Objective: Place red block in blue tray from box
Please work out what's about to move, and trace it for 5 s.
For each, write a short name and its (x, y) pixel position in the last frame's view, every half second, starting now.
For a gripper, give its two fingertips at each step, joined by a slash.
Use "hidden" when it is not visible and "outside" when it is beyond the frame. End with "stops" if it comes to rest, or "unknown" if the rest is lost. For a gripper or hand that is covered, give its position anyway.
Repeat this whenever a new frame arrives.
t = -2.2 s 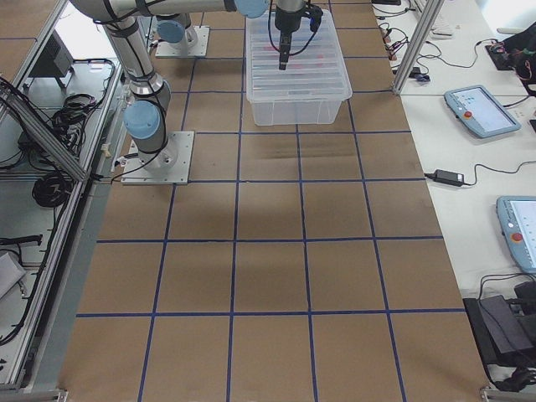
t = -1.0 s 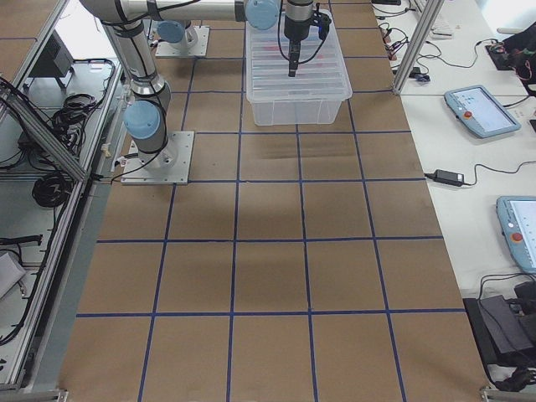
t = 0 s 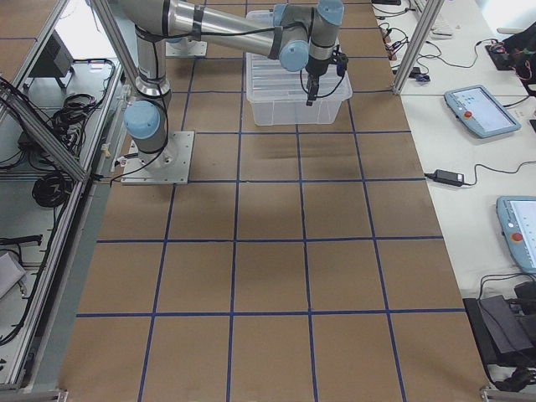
clear plastic box lid: (295, 52) (295, 52) (295, 52) (295, 52) (296, 57) (296, 63) (296, 68) (296, 74) (296, 81) (296, 84) (296, 85)
robot's left gripper: outside outside outside outside outside outside outside outside outside/(288, 10) (291, 16)/(285, 26) (288, 30)/(282, 39)
robot's right gripper: (309, 88)/(309, 104) (310, 92)/(309, 108) (310, 94)/(309, 110) (310, 98)/(309, 114) (312, 103)/(310, 120) (314, 112)/(313, 130) (314, 120)/(314, 138) (314, 127)/(316, 146) (313, 134)/(316, 153) stops

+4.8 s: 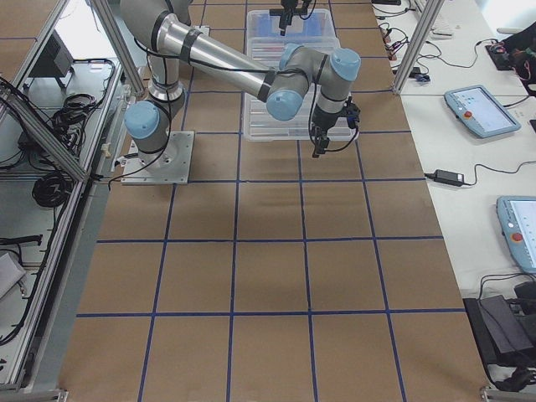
robot's left gripper: (289, 24)/(283, 33) (288, 37)/(282, 46) (290, 42)/(284, 51) (290, 43)/(285, 52) (289, 47)/(284, 56) (290, 49)/(285, 57) (291, 51)/(287, 56) (293, 47)/(290, 51) (294, 38)/(291, 42) (293, 17)/(291, 20) outside
robot's right gripper: (313, 137)/(315, 157) (313, 137)/(315, 157) (313, 138)/(315, 157) (313, 138)/(315, 158) (315, 131)/(317, 150) (316, 119)/(319, 137) (313, 118)/(316, 137) stops

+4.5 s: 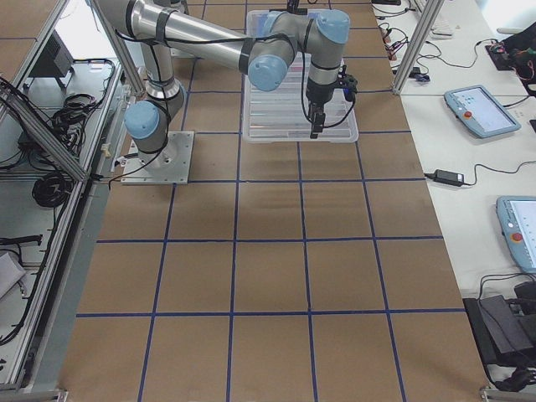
clear plastic box lid: (296, 85) (296, 85) (296, 85) (296, 85) (296, 85) (296, 85) (296, 82) (296, 75) (296, 67) (296, 59) (295, 56)
robot's left gripper: (292, 16)/(291, 19) outside (287, 0)/(287, 3) (286, 12)/(285, 15) (285, 14)/(284, 17) outside/(285, 7) outside outside outside outside outside
robot's right gripper: (311, 119)/(314, 138) (312, 120)/(314, 140) (312, 132)/(315, 151) (310, 148)/(311, 169) (304, 150)/(305, 171) (302, 148)/(303, 169) (302, 145)/(303, 166) (304, 135)/(304, 155) (305, 125)/(305, 143) (305, 114)/(304, 131) (304, 105)/(303, 121)

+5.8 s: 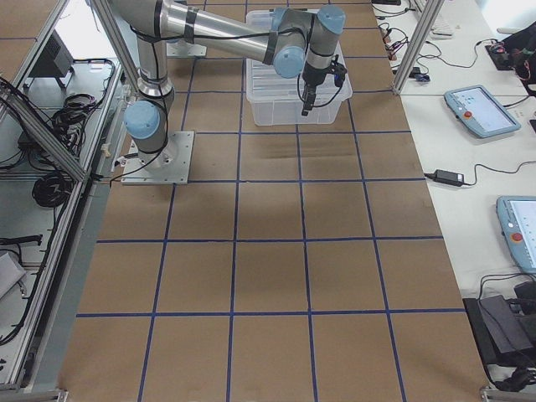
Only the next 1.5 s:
robot's right gripper: (305, 99)/(304, 115) (305, 83)/(304, 99) (297, 62)/(297, 78) (285, 54)/(285, 71)

